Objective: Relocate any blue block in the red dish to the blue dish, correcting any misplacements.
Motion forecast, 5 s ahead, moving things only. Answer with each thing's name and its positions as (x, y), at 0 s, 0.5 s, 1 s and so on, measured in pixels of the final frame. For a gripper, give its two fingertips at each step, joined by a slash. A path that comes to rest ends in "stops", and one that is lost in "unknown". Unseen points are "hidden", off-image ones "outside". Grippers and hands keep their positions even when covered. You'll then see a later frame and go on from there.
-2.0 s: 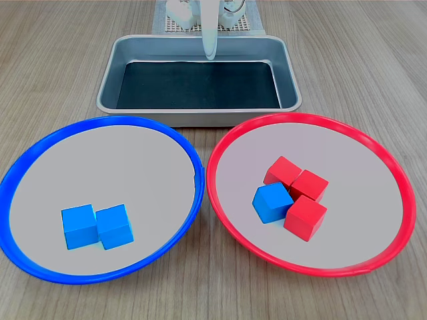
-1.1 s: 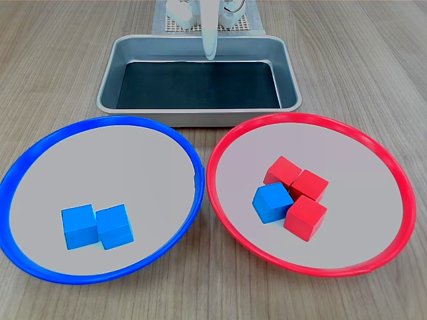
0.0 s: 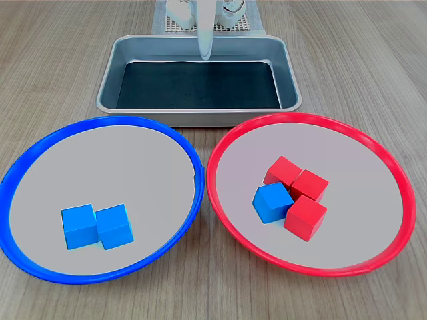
blue cube: (273, 203) (273, 203) (273, 203) (273, 203) (273, 203) (273, 203) (273, 203) (273, 203) (282, 206) (281, 203) (275, 196)
red cube: (282, 175) (282, 175) (282, 175) (282, 175) (282, 175) (282, 175) (282, 175) (283, 175) hidden hidden (304, 173)
red cube: (309, 188) (309, 188) (309, 188) (309, 188) (309, 188) (309, 188) (309, 188) (309, 188) (317, 188) (323, 187) (328, 189)
red cube: (305, 218) (305, 218) (305, 218) (305, 218) (305, 218) (305, 218) (305, 218) (305, 218) (312, 221) (318, 220) (321, 219)
white robot gripper: (205, 56)/(206, 60) (201, 25)/(202, 31) (222, 51)/(219, 54) (250, 143)/(238, 132) (286, 187)/(268, 162) (279, 197)/(264, 170) (272, 206)/(259, 177) (265, 221)/(255, 187) (289, 224)/(276, 187) (293, 221)/(280, 183) (294, 211)/(280, 177)

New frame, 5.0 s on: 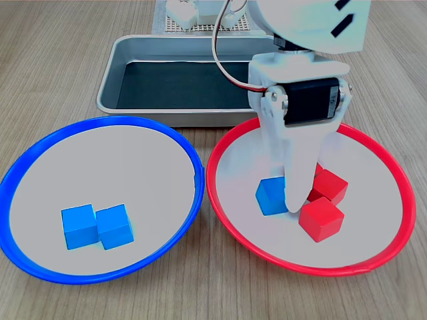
blue cube: (275, 196) (280, 196) (285, 195) (286, 197) (308, 177) (220, 132) (135, 116) (102, 135) (109, 155) (106, 194) (105, 197)
white robot gripper: (294, 211)/(280, 177) (289, 213)/(280, 182) (284, 215)/(280, 186) (283, 217)/(280, 188) (306, 198)/(295, 172) (208, 149)/(211, 134) (115, 129)/(134, 117) (79, 149)/(103, 132) (86, 172)/(110, 149) (104, 164)/(123, 143) (155, 96)/(158, 100)

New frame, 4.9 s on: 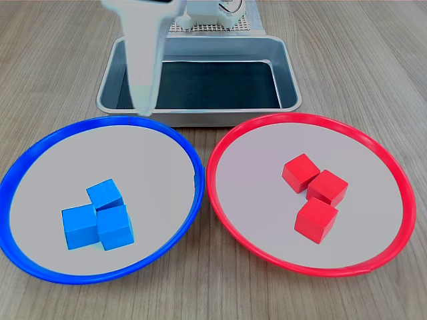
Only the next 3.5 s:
white robot gripper: (143, 112)/(147, 115) (203, 31)/(204, 39) (218, 37)/(218, 43) (214, 49)/(214, 53) (211, 54)/(211, 58) stops

